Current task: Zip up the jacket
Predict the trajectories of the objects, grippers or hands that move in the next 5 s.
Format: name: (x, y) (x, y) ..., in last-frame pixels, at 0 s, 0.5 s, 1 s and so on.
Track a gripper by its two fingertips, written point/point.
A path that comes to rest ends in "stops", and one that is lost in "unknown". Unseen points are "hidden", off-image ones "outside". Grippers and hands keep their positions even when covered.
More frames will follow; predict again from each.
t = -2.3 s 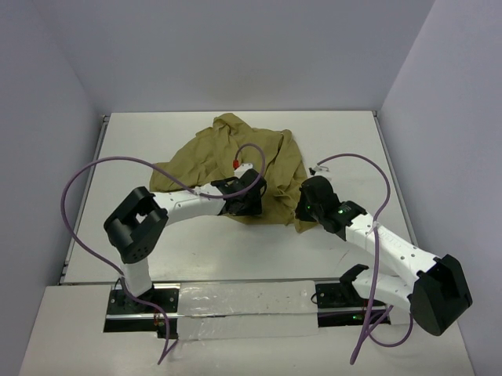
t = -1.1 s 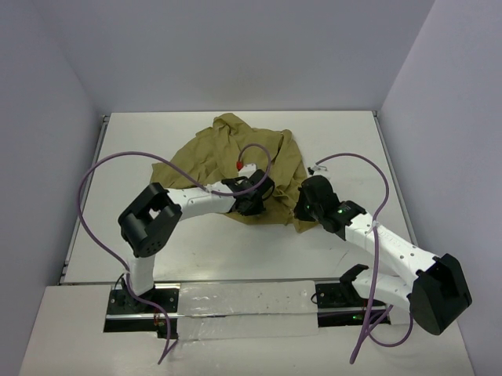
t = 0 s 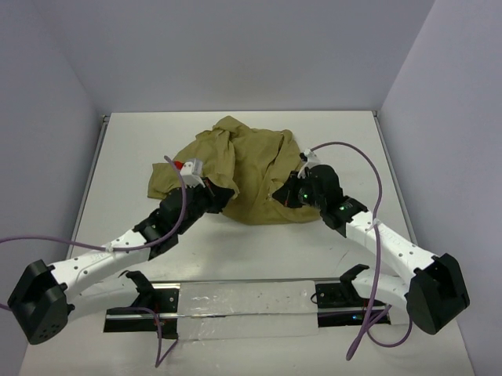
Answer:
robot's left gripper: (233, 190)/(233, 190) (243, 185)/(243, 185) (249, 188)/(249, 188) (251, 189)/(251, 189) (253, 189)/(253, 189) (248, 195)/(248, 195) stops
robot's right gripper: (273, 194)/(273, 194) (261, 194)/(261, 194) (261, 196)/(261, 196) (263, 196)/(263, 196) (264, 195)/(264, 195) (266, 202)/(266, 202) (263, 204)/(263, 204) (263, 201)/(263, 201) stops

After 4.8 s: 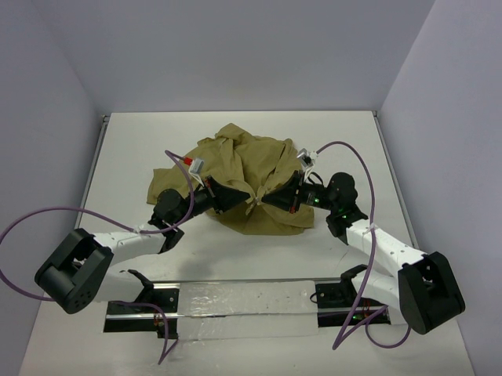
robot's left gripper: (249, 193)/(249, 193) (251, 197)/(251, 197) (253, 199)/(253, 199) (254, 200)/(254, 200) (257, 201)/(257, 201) (258, 204)/(258, 204) (259, 205)/(259, 205) (258, 202)/(258, 202) (258, 202)/(258, 202) (258, 201)/(258, 201) (251, 190)/(251, 190)
robot's right gripper: (262, 197)/(262, 197) (262, 197)/(262, 197) (263, 197)/(263, 197) (263, 196)/(263, 196) (263, 195)/(263, 195) (262, 195)/(262, 195) (262, 194)/(262, 194) (264, 191)/(264, 191) (261, 189)/(261, 189) stops

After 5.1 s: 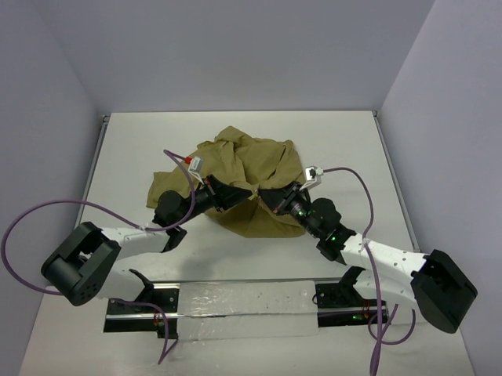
robot's left gripper: (251, 191)/(251, 191) (252, 197)/(252, 197) (249, 199)/(249, 199) stops
robot's right gripper: (258, 190)/(258, 190) (261, 189)/(262, 189) (258, 194)/(268, 193) (263, 205)/(273, 200) (261, 214)/(269, 209) (255, 221)/(264, 214) (259, 215)/(265, 210) (259, 212)/(259, 212) (255, 216)/(264, 209) (259, 211)/(259, 211) (261, 207)/(261, 207)

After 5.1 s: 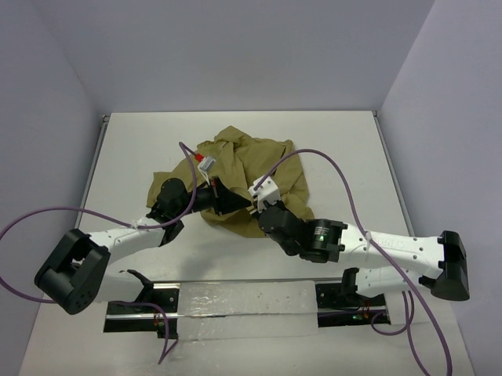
robot's left gripper: (251, 202)/(251, 202) (252, 205)/(252, 205) (252, 206)/(252, 206) (253, 207)/(253, 207) (252, 206)/(252, 206) (245, 207)/(250, 212) (236, 205)/(240, 203) (236, 217)/(239, 208) (240, 210)/(240, 199) (245, 199)/(244, 189) (246, 197)/(246, 193)
robot's right gripper: (261, 207)/(261, 207) (257, 199)/(257, 199) (254, 197)/(254, 197) (251, 197)/(251, 197) (250, 196)/(250, 196) (249, 199)/(249, 199) (248, 196)/(248, 196) (249, 193)/(249, 193) stops

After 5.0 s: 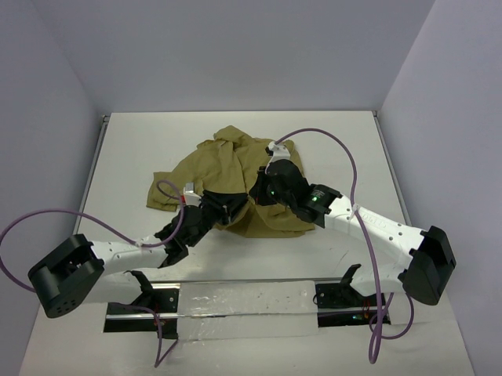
robot's left gripper: (246, 198)/(246, 193) (249, 197)/(249, 197) (254, 193)/(254, 193) (260, 199)/(260, 199) (259, 201)/(259, 201) (258, 201)/(258, 201) (246, 205)/(251, 198) (248, 210)/(251, 197) (247, 208)/(249, 196) (246, 199)/(246, 193) (248, 198)/(249, 191)

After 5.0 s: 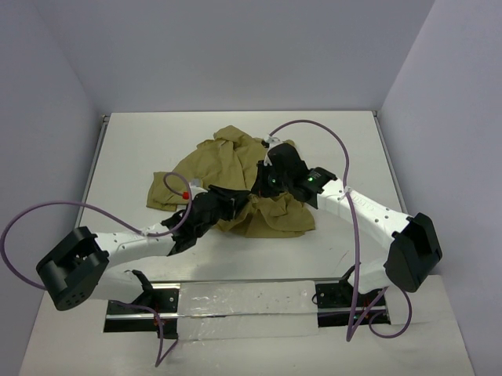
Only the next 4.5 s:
robot's left gripper: (248, 198)/(249, 191) (249, 194)/(249, 194) (246, 190)/(246, 190) (255, 194)/(255, 194) (258, 198)/(258, 198) (246, 208)/(248, 206) (240, 209)/(244, 200) (244, 206)/(244, 194) (248, 199)/(248, 187) (248, 196)/(247, 186)
robot's right gripper: (252, 191)/(252, 191) (253, 191)/(253, 191) (252, 192)/(252, 192) (244, 186)/(244, 186) (244, 183)/(244, 183) (249, 185)/(249, 185) (251, 188)/(251, 188) stops

